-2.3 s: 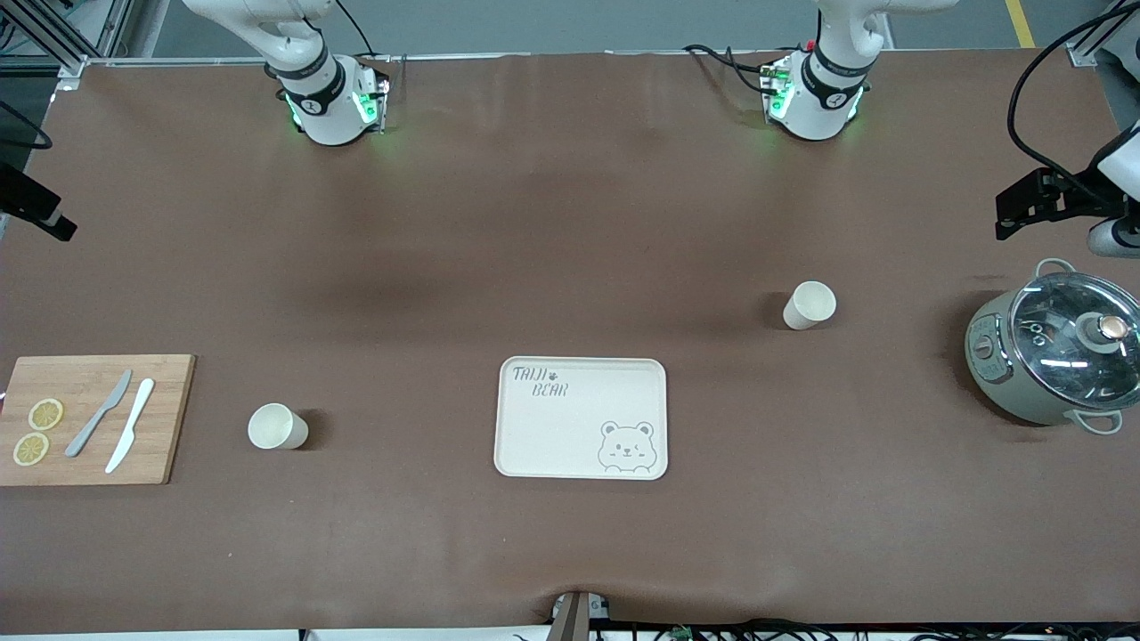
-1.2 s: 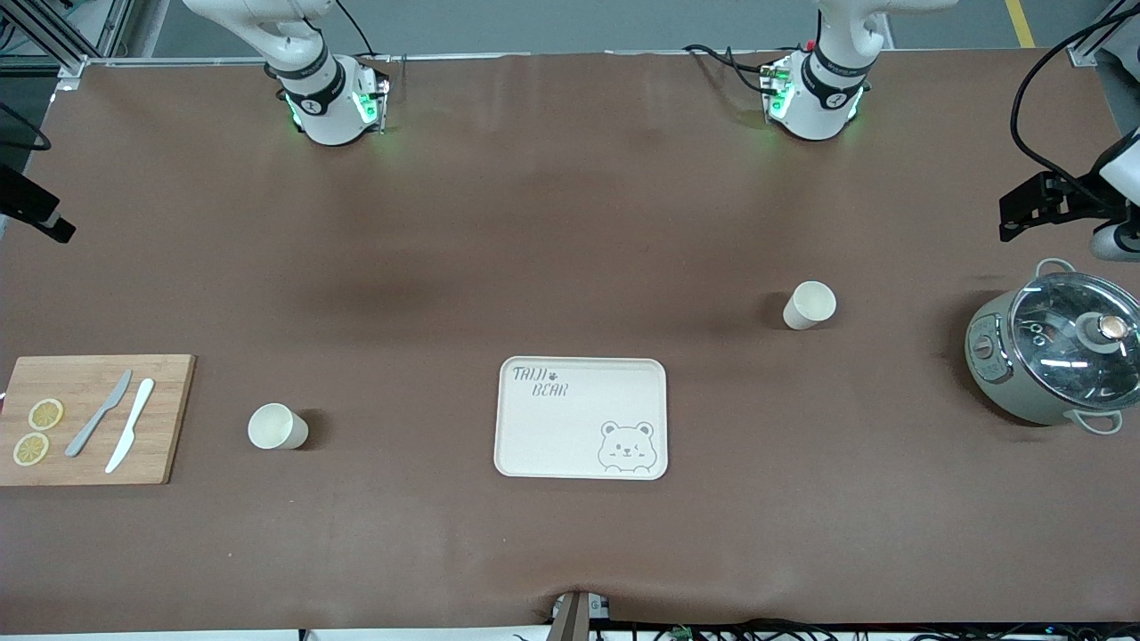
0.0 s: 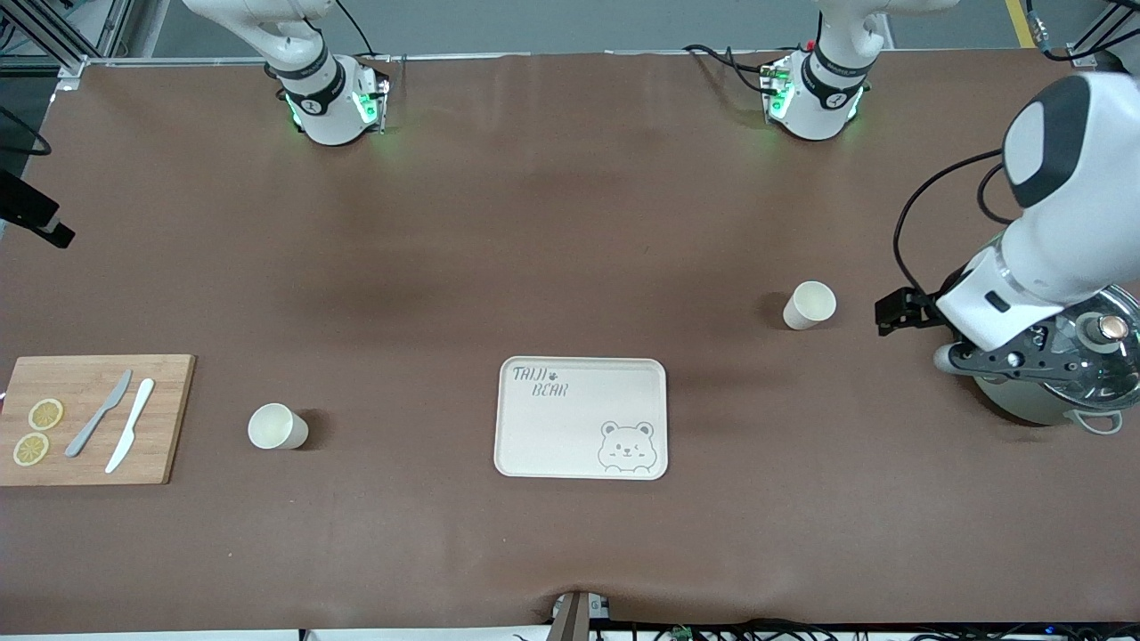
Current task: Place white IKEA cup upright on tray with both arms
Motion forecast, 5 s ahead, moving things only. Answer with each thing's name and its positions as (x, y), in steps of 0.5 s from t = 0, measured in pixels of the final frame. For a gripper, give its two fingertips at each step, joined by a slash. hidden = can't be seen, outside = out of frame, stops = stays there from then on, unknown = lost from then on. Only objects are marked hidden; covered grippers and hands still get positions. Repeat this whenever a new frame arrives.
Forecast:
white cup: (809, 304) (809, 304) (809, 304) (809, 304) (809, 304) (809, 304) (809, 304) (810, 306) (800, 317) (774, 338) (728, 357)
robot's left gripper: (883, 330)/(952, 337) (858, 334)/(919, 340) (840, 321)/(894, 325) (821, 315)/(871, 319) (812, 303)/(859, 306) (810, 300)/(857, 303) (805, 299)/(851, 302) (815, 309)/(842, 311) (830, 327)/(831, 327) (799, 343)/(800, 343) (738, 359)/(740, 359)
robot's right gripper: outside/(69, 243) (23, 265)/(90, 273) (9, 263)/(77, 271) (21, 266)/(90, 274) (96, 294)/(165, 295) (161, 380)/(226, 377) (157, 435)/(218, 426) (168, 438)/(227, 427) (190, 439)/(245, 429) (199, 438)/(253, 427) (204, 442)/(257, 429)

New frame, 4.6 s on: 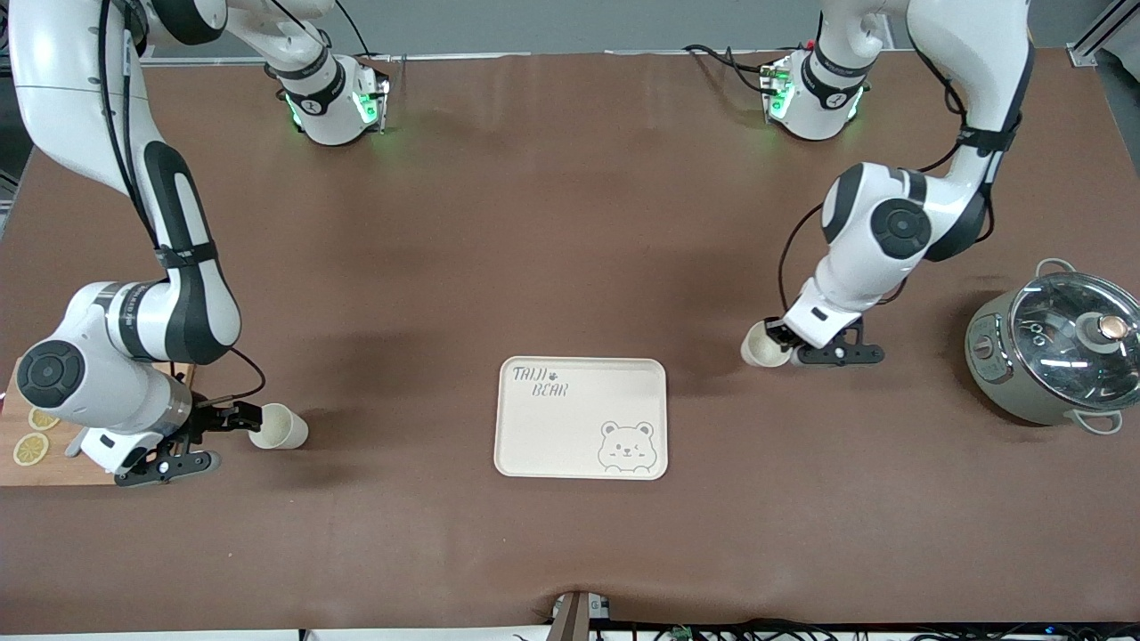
white cup: (768, 344) (715, 362) (663, 380) (642, 396) (638, 408) stops
white cup: (278, 427) (278, 427) (278, 427) (278, 427) (278, 427) (278, 427) (277, 428) (274, 430) (282, 430) (299, 428) (379, 420)
robot's left gripper: (783, 348)/(784, 348) (722, 362)/(724, 362) (668, 380)/(670, 379) (652, 401)/(654, 401) (653, 409)/(654, 409) (652, 411)/(653, 411) (640, 415)/(664, 411) (636, 412)/(686, 399) (723, 382)/(781, 368) (866, 393)/(929, 387) (932, 386)/(1000, 386)
robot's right gripper: (201, 438)/(255, 427) (205, 442)/(258, 430) (213, 443)/(265, 430) (222, 445)/(273, 432) (226, 445)/(276, 433) (231, 446)/(280, 433) (248, 444)/(273, 438) (261, 442)/(264, 441) (263, 442)/(265, 441) (287, 431)/(289, 431) (377, 414)/(380, 415)

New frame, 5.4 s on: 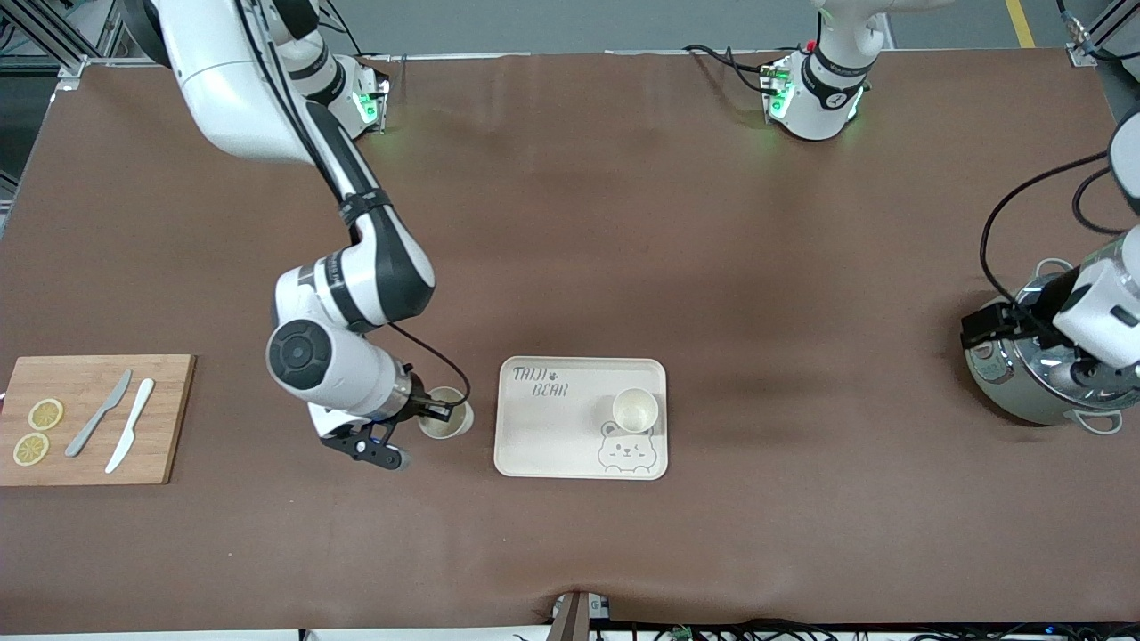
white cup: (445, 413) (497, 414) (523, 412) (532, 411) (536, 411) stops
robot's left gripper: (967, 342)/(1038, 343) (971, 265)/(1049, 267) (979, 206)/(1064, 211) (955, 204)/(1035, 211) (947, 209)/(1024, 217) (963, 209)/(1045, 214) (963, 213)/(1046, 220) (953, 214)/(1033, 223) stops
robot's right gripper: (434, 410)/(436, 411) (492, 411)/(494, 412) (515, 412)/(517, 413) (522, 413)/(524, 414) (527, 412)/(529, 413) (517, 409)/(536, 417) (503, 404)/(545, 421) (495, 377)/(542, 395) (428, 287)/(485, 307) (331, 249)/(391, 267) (221, 235)/(283, 246)

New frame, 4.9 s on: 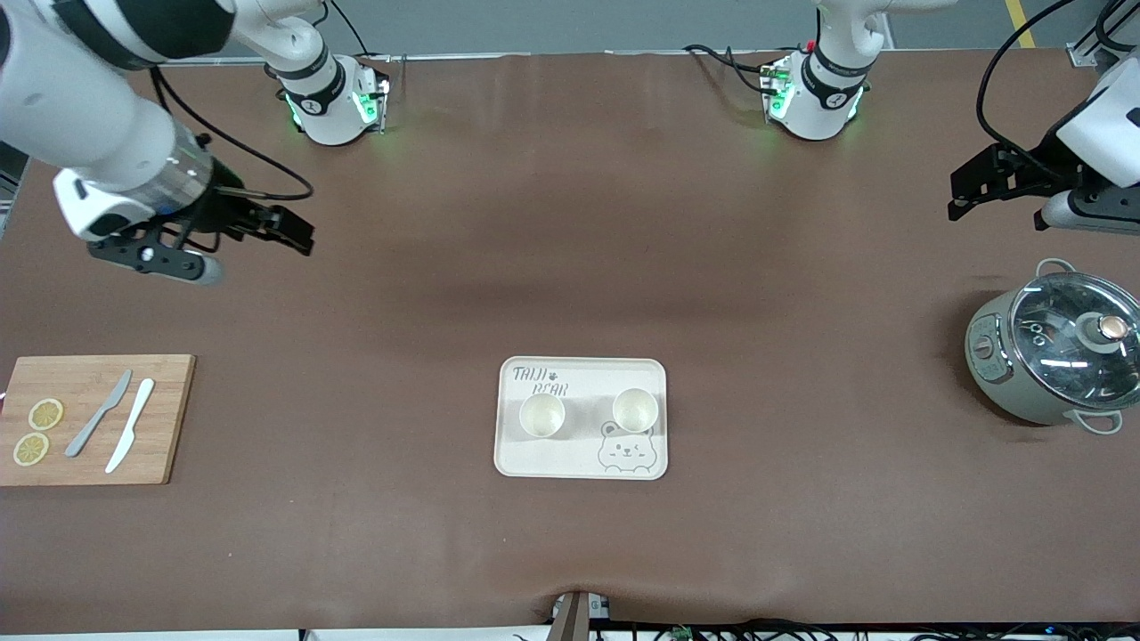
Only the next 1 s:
robot's right gripper: (243, 235)/(305, 247) (143, 247)/(206, 254) (106, 260)/(172, 267)

